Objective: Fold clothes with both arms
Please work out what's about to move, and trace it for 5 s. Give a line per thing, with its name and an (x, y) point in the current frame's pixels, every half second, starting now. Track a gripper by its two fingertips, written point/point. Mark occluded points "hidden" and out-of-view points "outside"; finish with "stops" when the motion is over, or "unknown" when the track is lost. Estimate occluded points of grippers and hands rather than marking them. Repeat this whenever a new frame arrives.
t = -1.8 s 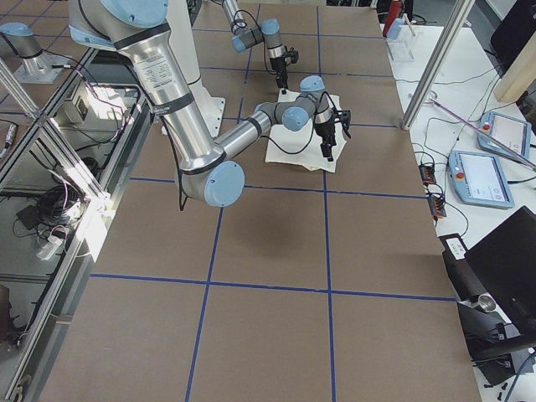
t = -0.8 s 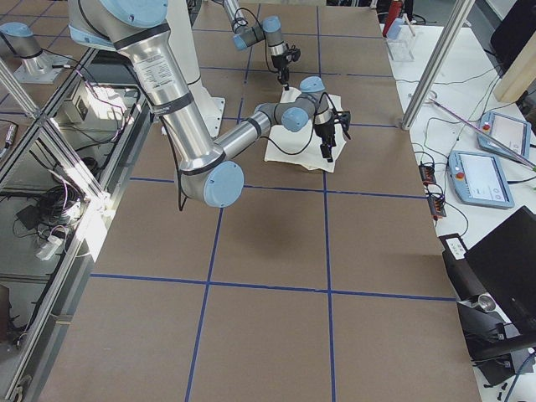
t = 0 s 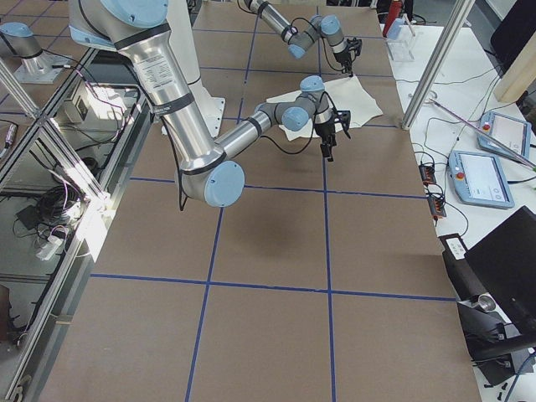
cream white garment: (327, 107) (331, 107) (336, 106) (341, 106) (341, 106) (341, 106) (341, 106) (341, 106) (341, 106) (338, 107) (324, 114)
robot's left gripper: (350, 77)/(350, 77) (368, 72)/(368, 74) (365, 57)/(361, 66) (363, 51)/(354, 60) (360, 50)/(351, 60) (359, 51)/(350, 61) (359, 51)/(350, 61) (359, 52)/(350, 61) stops
robot's right gripper: (334, 146)/(331, 161) (333, 140)/(330, 155) (334, 134)/(331, 149) (335, 125)/(332, 140) (333, 115)/(328, 130) (320, 118)/(315, 129) (314, 122)/(311, 130) (313, 124)/(309, 131) (312, 127)/(311, 129) (308, 125)/(308, 125) (285, 129)/(285, 129)

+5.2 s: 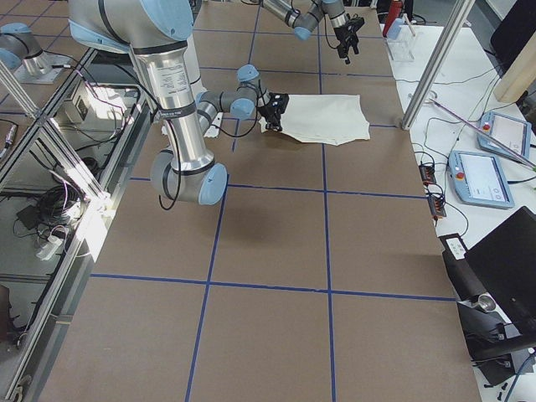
robot's left gripper: (356, 55)/(348, 64) (347, 59)/(340, 67) (315, 68)/(311, 73) (282, 83)/(282, 87) (267, 92)/(269, 95) (261, 97)/(262, 99) (259, 98)/(260, 100) stops
robot's right gripper: (278, 132)/(278, 132) (280, 129)/(278, 138) (292, 125)/(289, 143) (295, 128)/(292, 147) (296, 130)/(294, 148) (296, 130)/(294, 149) (296, 131)/(293, 150) (296, 132)/(293, 151) (296, 132)/(293, 151) (297, 131)/(292, 150) (289, 124)/(280, 137)

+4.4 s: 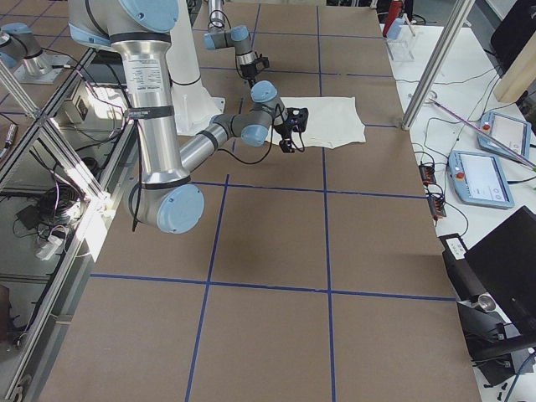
cream white garment: (312, 121) (312, 121) (312, 121) (312, 121) (312, 121) (312, 121) (312, 121) (312, 121) (312, 121) (312, 121) (299, 121)
robot's right gripper: (297, 132)/(293, 151) (293, 123)/(284, 138) (279, 132)/(272, 141) (274, 135)/(267, 143) (272, 136)/(266, 143) (272, 137)/(267, 144) (272, 137)/(267, 144) (273, 138)/(268, 145) (273, 139)/(269, 144) (271, 140)/(271, 140) (269, 128)/(268, 129)

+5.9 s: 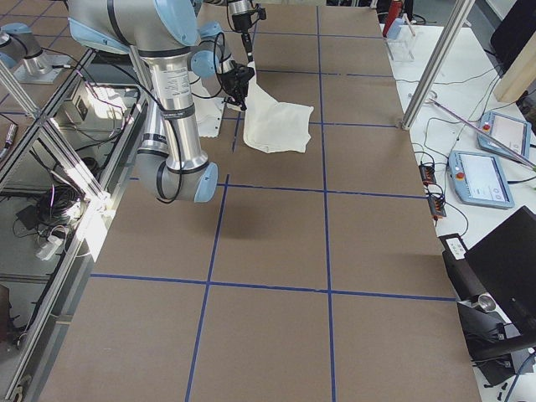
cream white garment: (274, 121) (279, 123) (283, 125) (288, 127) stops
robot's left gripper: (251, 62)/(251, 62) (284, 70)/(284, 70) (304, 85)/(304, 85) (309, 97)/(310, 97) (308, 90)/(308, 96) (305, 80)/(301, 88) (304, 80)/(300, 87) (304, 80)/(300, 87) (303, 81)/(299, 88) (297, 92)/(291, 96) (288, 100)/(282, 104)
robot's right gripper: (244, 110)/(244, 110) (271, 122)/(270, 123) (294, 134)/(293, 135) (303, 142)/(303, 143) (311, 136)/(306, 143) (304, 117)/(298, 131) (294, 124)/(290, 137) (312, 137)/(309, 148) (336, 132)/(333, 146) (341, 123)/(338, 140) (340, 125)/(338, 142)

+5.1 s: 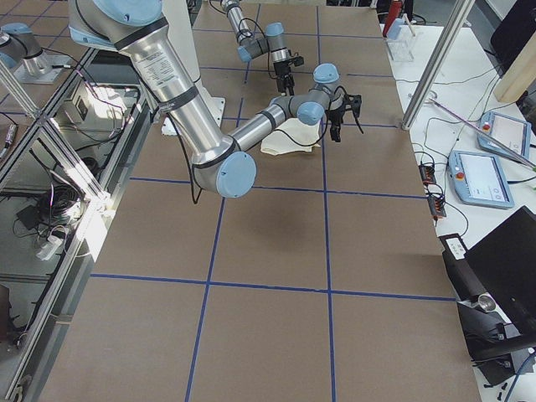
robot's left gripper: (287, 101)/(281, 104) (281, 105)/(281, 105) (281, 101)/(279, 102) (283, 93)/(278, 94) (278, 98)/(276, 98) (279, 103)/(277, 104) (278, 103)/(276, 105) (285, 93)/(283, 95) (303, 62)/(299, 68) (322, 24)/(316, 34) outside/(318, 1)
robot's right gripper: (340, 125)/(338, 142) (340, 126)/(338, 143) (340, 128)/(338, 145) (340, 129)/(338, 146) (340, 129)/(338, 146) (340, 130)/(337, 147) (339, 132)/(337, 149) (338, 130)/(336, 147) (336, 129)/(335, 145) (341, 163)/(346, 182) (316, 226)/(322, 251)

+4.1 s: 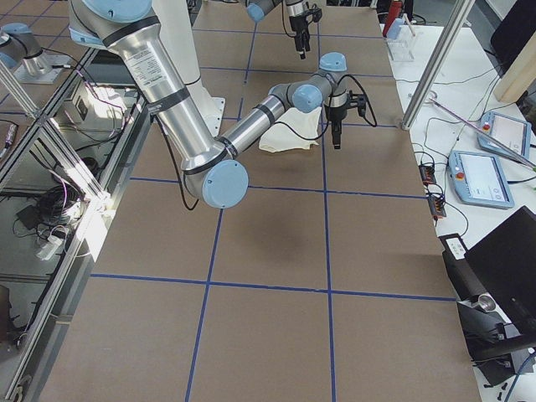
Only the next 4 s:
robot's left gripper: (307, 53)/(303, 60) (325, 16)/(318, 26) outside outside/(309, 1) outside outside outside outside outside
robot's right gripper: (337, 132)/(337, 148) (339, 177)/(346, 197) (305, 239)/(309, 265) (281, 260)/(280, 288) (273, 267)/(272, 297) (283, 259)/(284, 288) (287, 239)/(289, 266) (290, 233)/(293, 260) (290, 234)/(292, 261)

